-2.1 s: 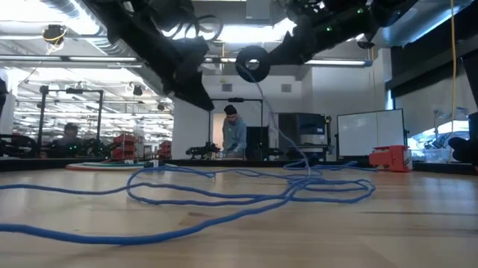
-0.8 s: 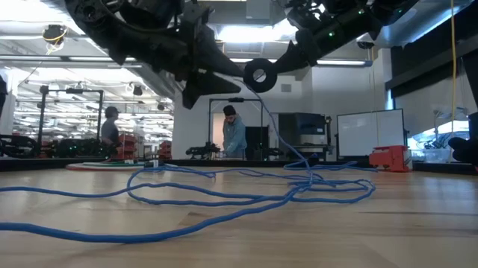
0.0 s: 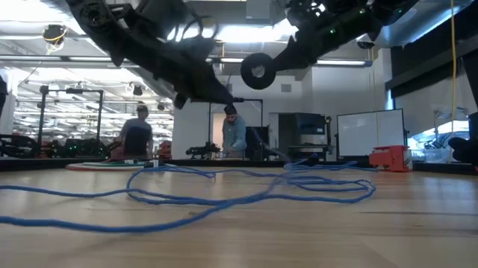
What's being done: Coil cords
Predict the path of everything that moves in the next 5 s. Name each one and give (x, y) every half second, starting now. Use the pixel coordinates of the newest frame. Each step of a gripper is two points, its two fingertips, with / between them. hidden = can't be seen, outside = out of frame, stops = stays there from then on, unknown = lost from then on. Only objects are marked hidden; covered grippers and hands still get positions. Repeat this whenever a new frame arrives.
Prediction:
black ring spool: (258, 72) (240, 43) (239, 63) (241, 68) (250, 53) (260, 60) (264, 58) (264, 59) (264, 59) (264, 49) (257, 41)
blue cord: (215, 197) (215, 193) (215, 190) (215, 190) (216, 189) (219, 187) (222, 185) (226, 184) (228, 184) (237, 183) (246, 182)
robot's left gripper: (233, 101)/(233, 101) (252, 92)/(252, 92) (267, 67)/(267, 67) (255, 102)/(258, 100) (234, 77)/(240, 70) (246, 100)/(251, 93) (249, 103)/(253, 95) (252, 101)/(256, 94) (261, 103)/(264, 95) (259, 101)/(260, 101) (273, 99)/(273, 99)
robot's right gripper: (266, 69)/(266, 69) (250, 41)/(250, 41) (247, 61)/(247, 61) (250, 72)/(250, 72) (261, 46)/(261, 46) (269, 59)/(269, 59) (273, 55)/(273, 55) (273, 56)/(273, 56) (273, 56)/(273, 56) (273, 50)/(273, 50) (266, 40)/(266, 40)

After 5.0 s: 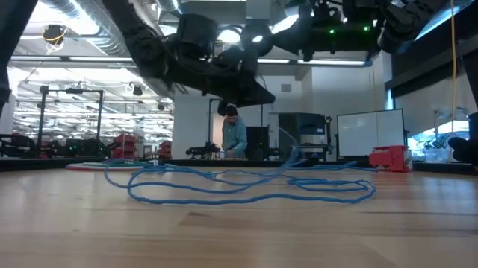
black ring spool: (257, 41) (257, 61) (252, 63) (255, 85) (257, 108) (264, 79) (272, 55) (278, 58) (269, 69) (271, 61) (277, 58)
robot's left gripper: (273, 99)/(273, 99) (278, 88)/(278, 88) (277, 87)/(277, 87) (279, 79)/(279, 79) (232, 88)/(232, 88) (242, 109)/(242, 109) (245, 115)/(247, 115) (240, 91)/(243, 86) (246, 79)/(250, 74) (232, 97)/(236, 93) (236, 91)/(240, 87)
robot's right gripper: (266, 40)/(266, 40) (265, 57)/(265, 57) (259, 61)/(259, 61) (262, 91)/(262, 91) (265, 100)/(265, 100) (269, 67)/(269, 67) (278, 44)/(278, 44) (285, 49)/(285, 49) (273, 64)/(273, 64) (278, 51)/(278, 51) (285, 50)/(285, 50)

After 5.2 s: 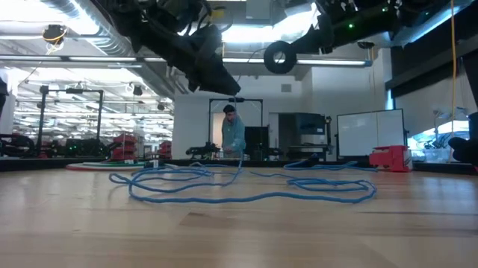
black ring spool: (280, 57) (279, 55) (266, 58) (260, 62) (258, 61) (254, 61) (248, 72) (247, 79) (250, 92) (256, 79) (262, 64)
robot's left gripper: (236, 93)/(239, 90) (239, 107)/(239, 107) (249, 112)/(249, 112) (247, 111)/(247, 111) (254, 108)/(254, 108) (254, 109)/(254, 109) (268, 93)/(268, 93) (268, 69)/(268, 69) (253, 70)/(254, 70) (240, 81)/(240, 81) (238, 90)/(238, 90)
robot's right gripper: (285, 50)/(285, 50) (284, 47)/(284, 47) (273, 51)/(273, 51) (267, 58)/(267, 58) (265, 54)/(265, 54) (263, 54)/(263, 54) (255, 67)/(255, 68) (254, 72)/(254, 72) (256, 82)/(256, 82) (261, 72)/(261, 72) (267, 48)/(267, 48)

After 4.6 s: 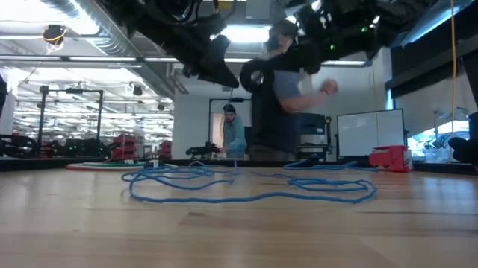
black ring spool: (257, 77) (263, 61) (263, 53) (263, 52) (263, 50) (262, 49) (257, 46) (256, 46) (256, 46) (257, 43) (256, 34)
robot's left gripper: (237, 85)/(237, 85) (239, 92)/(240, 92) (234, 105)/(239, 105) (239, 56)/(243, 53) (251, 48)/(254, 45) (253, 43)/(253, 43) (251, 38)/(251, 38) (250, 39)/(250, 39) (250, 39)/(250, 39) (251, 36)/(251, 36) (252, 20)/(252, 20)
robot's right gripper: (261, 65)/(261, 65) (266, 46)/(266, 46) (267, 43)/(267, 43) (268, 43)/(268, 43) (266, 41)/(266, 41) (266, 41)/(266, 41) (275, 44)/(276, 45) (275, 47)/(276, 49) (276, 53)/(277, 54) (277, 56)/(278, 57) (275, 51)/(276, 53)

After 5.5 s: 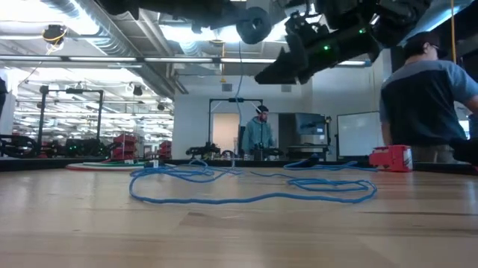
black ring spool: (254, 25) (255, 25) (254, 25) (249, 31) (245, 39) (246, 41) (246, 36) (246, 39) (246, 45) (253, 37) (256, 33)
robot's left gripper: (250, 17)/(250, 17) (250, 17)/(250, 17) (250, 18)/(250, 18) (247, 16)/(247, 16) (239, 34)/(239, 34) (239, 45)/(239, 45) (240, 44)/(240, 44) (240, 44)/(240, 44) (238, 52)/(238, 52) (243, 46)/(243, 46) (243, 44)/(243, 44)
robot's right gripper: (255, 78)/(258, 80) (244, 71)/(248, 74) (236, 75)/(239, 77) (254, 80)/(254, 80) (277, 55)/(277, 55) (267, 26)/(267, 26) (261, 16)/(262, 17) (262, 24)/(262, 25) (287, 60)/(288, 59) (276, 24)/(275, 26) (269, 35)/(269, 36)

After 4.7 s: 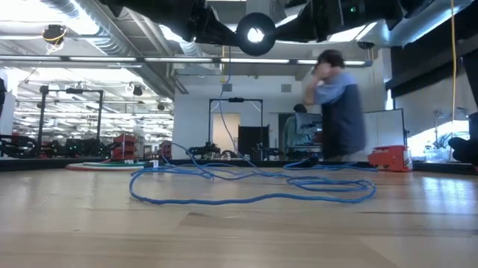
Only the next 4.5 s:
black ring spool: (256, 34) (256, 32) (259, 32) (263, 32) (257, 29) (256, 24) (257, 16) (257, 9) (258, 5) (256, 12)
robot's left gripper: (243, 44)/(243, 44) (243, 43)/(243, 43) (242, 40)/(242, 38) (234, 21)/(234, 18) (239, 26)/(240, 24) (245, 27)/(245, 25) (245, 26)/(245, 26) (248, 5)/(248, 5) outside (246, 9)/(246, 9)
robot's right gripper: (270, 34)/(269, 36) (268, 34)/(268, 34) (271, 33)/(271, 33) (273, 34)/(273, 34) (270, 31)/(270, 31) (269, 28)/(269, 28) (273, 33)/(273, 34) (278, 72)/(279, 74) (230, 89)/(235, 90) (250, 91)/(251, 91)

